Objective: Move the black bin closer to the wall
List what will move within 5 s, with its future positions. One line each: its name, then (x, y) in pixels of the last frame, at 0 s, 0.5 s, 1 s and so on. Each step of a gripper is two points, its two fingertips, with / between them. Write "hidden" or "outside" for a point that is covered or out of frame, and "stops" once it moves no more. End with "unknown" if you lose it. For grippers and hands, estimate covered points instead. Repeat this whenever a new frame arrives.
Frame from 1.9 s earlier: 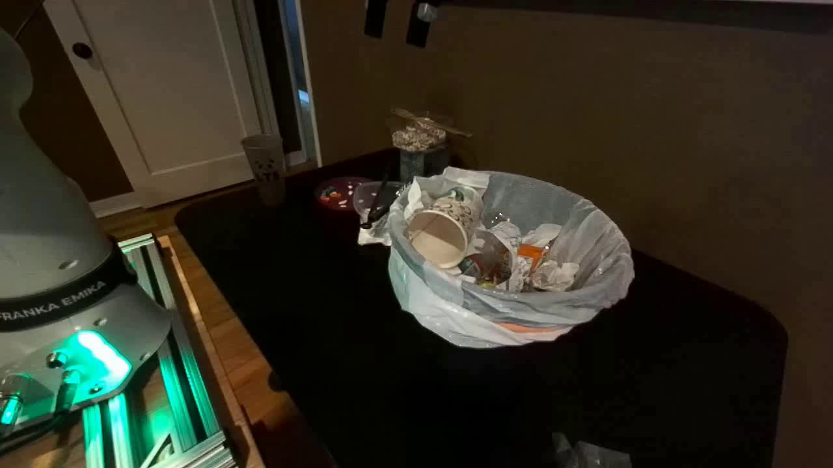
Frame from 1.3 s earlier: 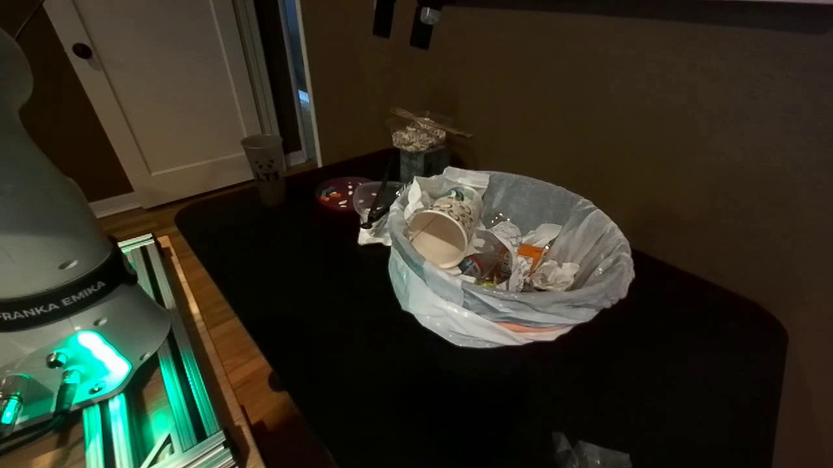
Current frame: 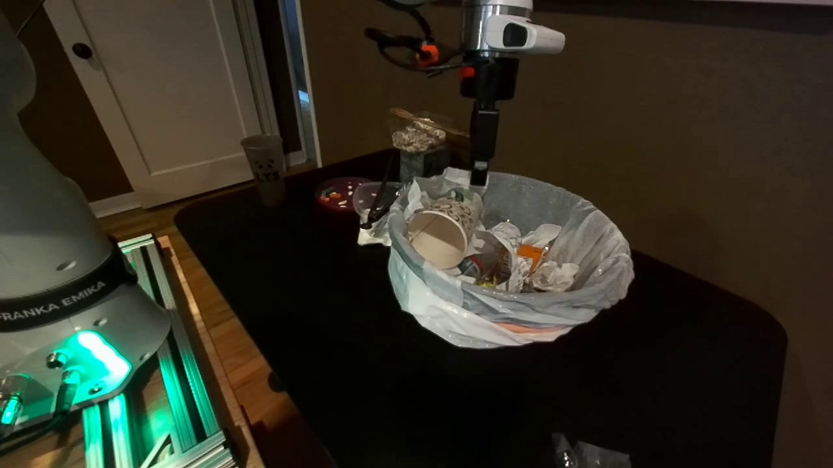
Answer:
black bin with white liner: (501, 285) (501, 285) (501, 285) (501, 285) (501, 285) (501, 285) (501, 284) (503, 279) (504, 238) (506, 197) (496, 170)
gripper: (479, 184)/(476, 169) (467, 193)/(459, 180) (471, 180)/(458, 169) (494, 159)/(474, 155) (491, 165)/(474, 160) (490, 177)/(475, 171) (492, 192)/(484, 186) (490, 197)/(489, 197) (492, 175)/(491, 174) (448, 110)/(446, 110) (418, 87)/(416, 88)

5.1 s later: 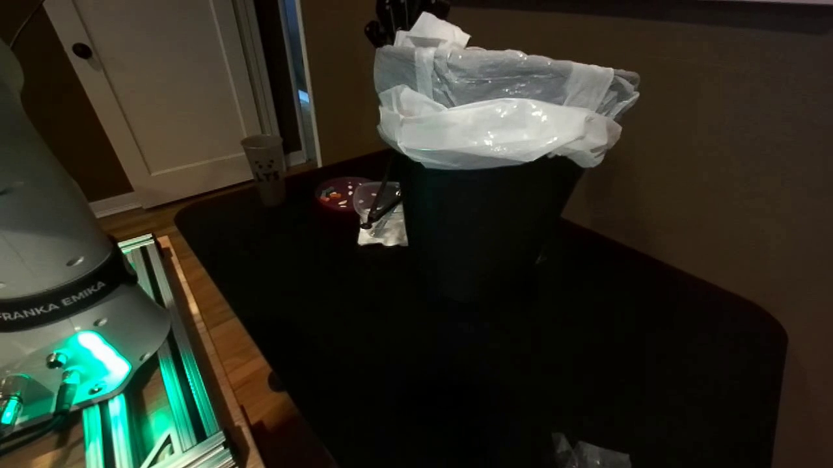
black bin with white liner: (493, 164) (497, 144) (500, 114) (500, 116) (505, 128) (509, 140) (515, 155) (533, 165) (538, 171) (537, 173) (530, 173)
small metal bowl: (519, 251) (519, 251) (519, 251) (519, 251) (519, 251) (519, 251) (519, 251) (521, 257) (525, 269) stops
gripper: (416, 88)/(413, 88) (425, 82)/(422, 83) (426, 63)/(423, 63) (439, 83)/(437, 83) (450, 98)/(448, 99) (449, 105)/(447, 106) (458, 121)/(456, 122) (473, 131)/(471, 131) (477, 134)/(475, 135) (474, 136)/(472, 136) (470, 138)/(468, 138)

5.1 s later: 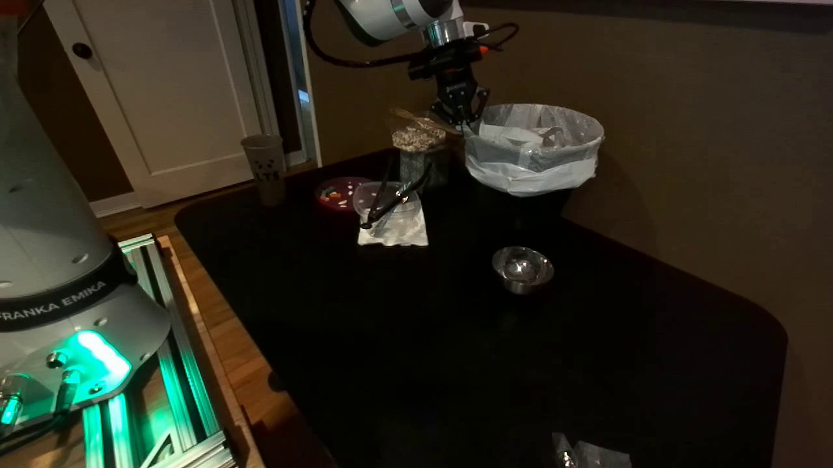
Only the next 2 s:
gripper: (471, 138)/(469, 139) (475, 138)/(466, 140) (491, 112)/(460, 121) (496, 59)/(455, 69) (496, 54)/(455, 64)

